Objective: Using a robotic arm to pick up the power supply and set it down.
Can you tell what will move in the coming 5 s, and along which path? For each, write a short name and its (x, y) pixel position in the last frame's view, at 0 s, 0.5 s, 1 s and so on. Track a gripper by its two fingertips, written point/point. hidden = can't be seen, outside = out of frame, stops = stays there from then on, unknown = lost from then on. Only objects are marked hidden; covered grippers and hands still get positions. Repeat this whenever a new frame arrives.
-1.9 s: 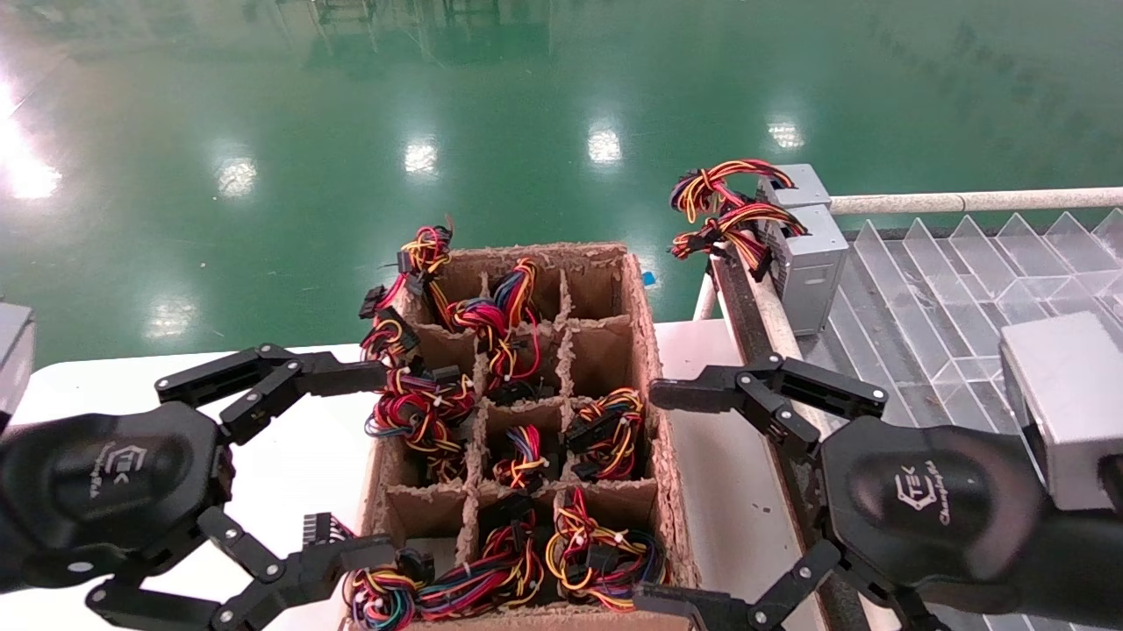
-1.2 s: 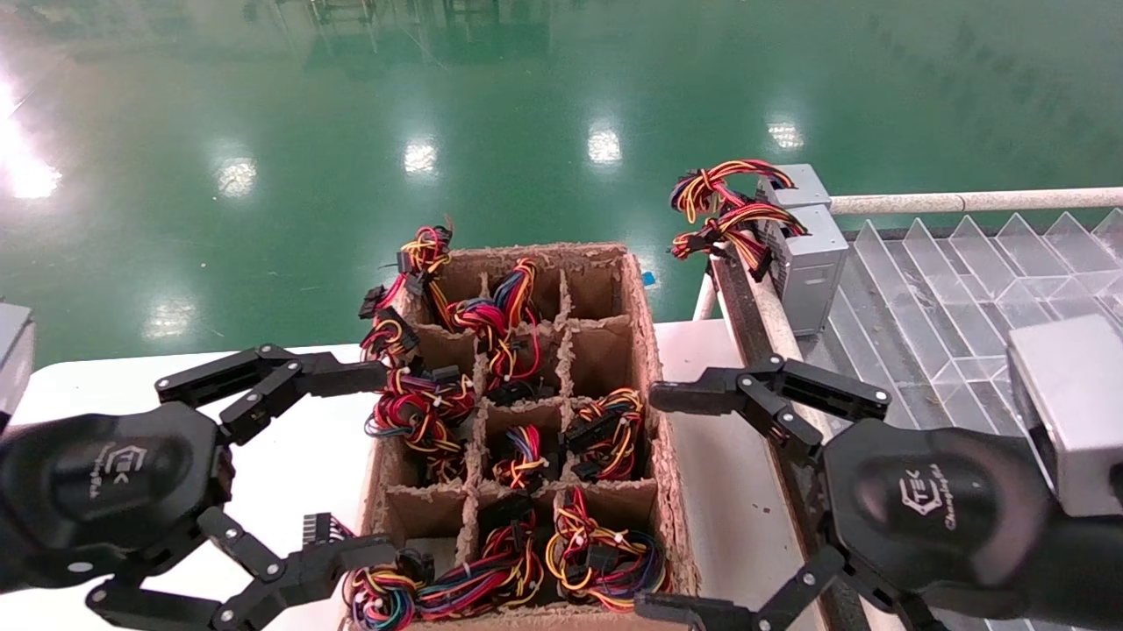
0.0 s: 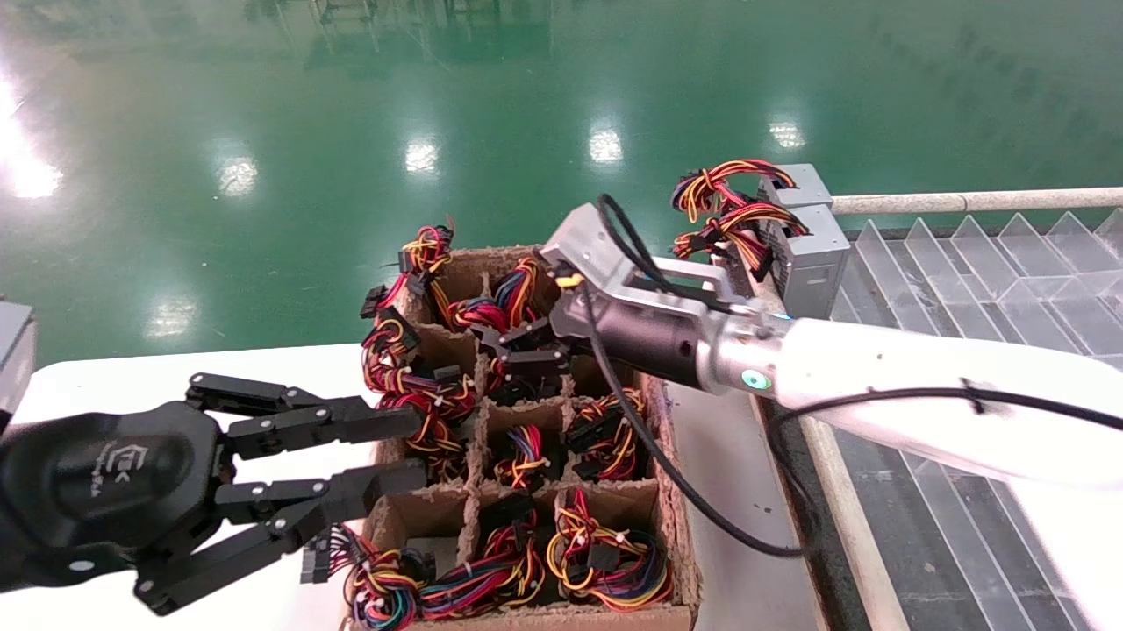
grey power supply with coloured cables: (521, 377) (521, 377) (521, 377) (521, 377) (521, 374) (524, 341) (555, 233) (637, 212) (772, 276) (854, 292) (872, 279)
robot's left gripper: (365, 461)/(364, 404) (369, 438)/(369, 424) stops
robot's right gripper: (489, 334)/(531, 270) (464, 334)/(503, 272) (468, 341)/(499, 290) (475, 330)/(491, 303) (477, 304)/(482, 295) (470, 223)/(474, 215) (513, 42)/(517, 30) outside (800, 85)/(805, 70) (895, 120)/(900, 108) (904, 124)/(909, 114)

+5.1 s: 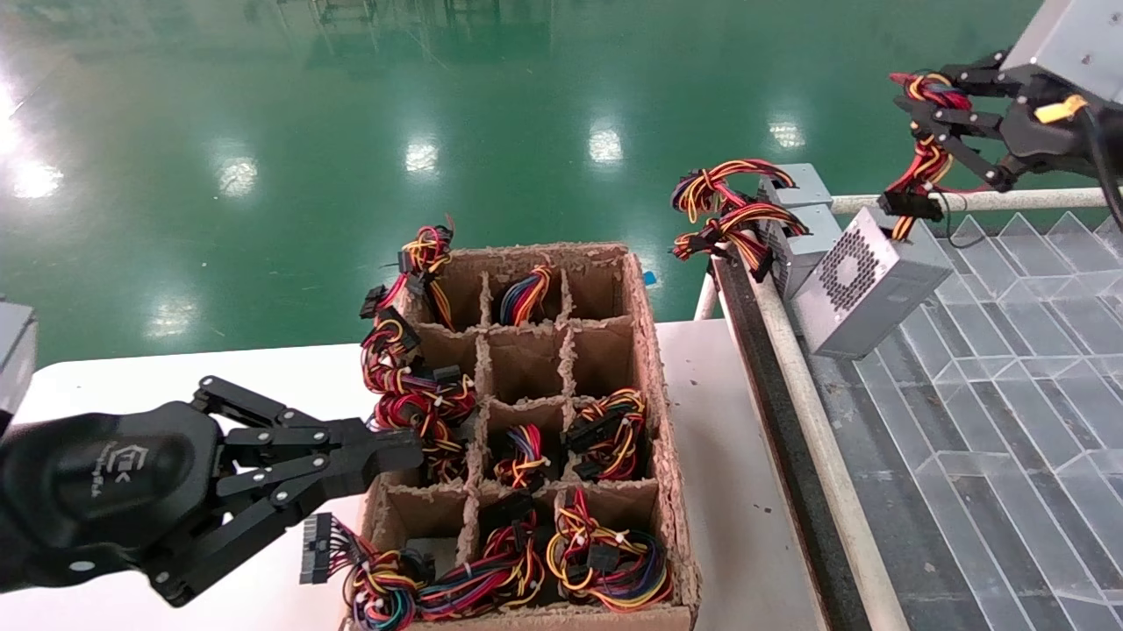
grey power supply with coloured cables: (874, 273) (851, 292) (828, 310) (835, 319) (832, 319) (826, 319) stops
robot's left gripper: (369, 434)/(369, 427) (369, 434)/(369, 427) (369, 434)/(369, 427) (369, 434)/(369, 427) (369, 434)/(369, 427) (369, 434)/(369, 427) (369, 434)/(369, 427) (369, 434)/(369, 427) (369, 434)/(369, 427) (368, 444)/(368, 418) (361, 474)/(359, 394)
robot's right gripper: (897, 124)/(902, 114) (834, 151)/(839, 142) (805, 166)/(810, 158) (807, 192)/(817, 176) (806, 208)/(832, 169) (787, 235)/(828, 172) (752, 230)/(801, 158) (718, 276)/(763, 203) (678, 371)/(712, 288) (651, 469)/(674, 363) (647, 584)/(654, 434)

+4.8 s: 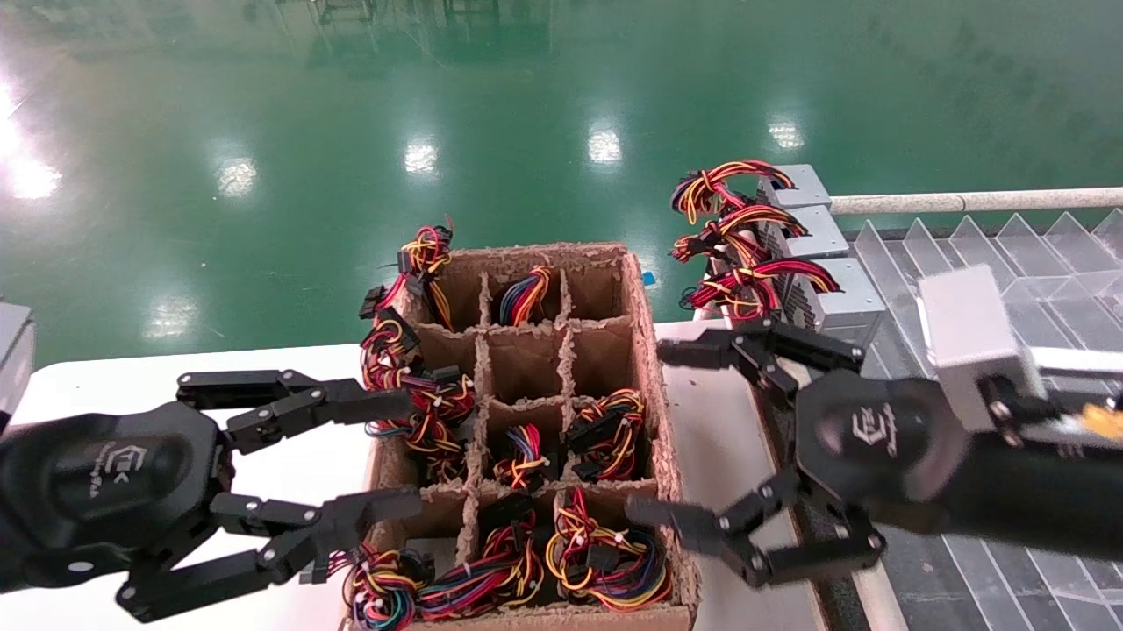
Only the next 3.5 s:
robot's left gripper: (365, 460)/(364, 404) (350, 494)/(350, 380) (338, 511)/(340, 371) stops
robot's right gripper: (645, 535)/(659, 406) outside/(654, 463) outside/(655, 463) outside/(654, 460) stops

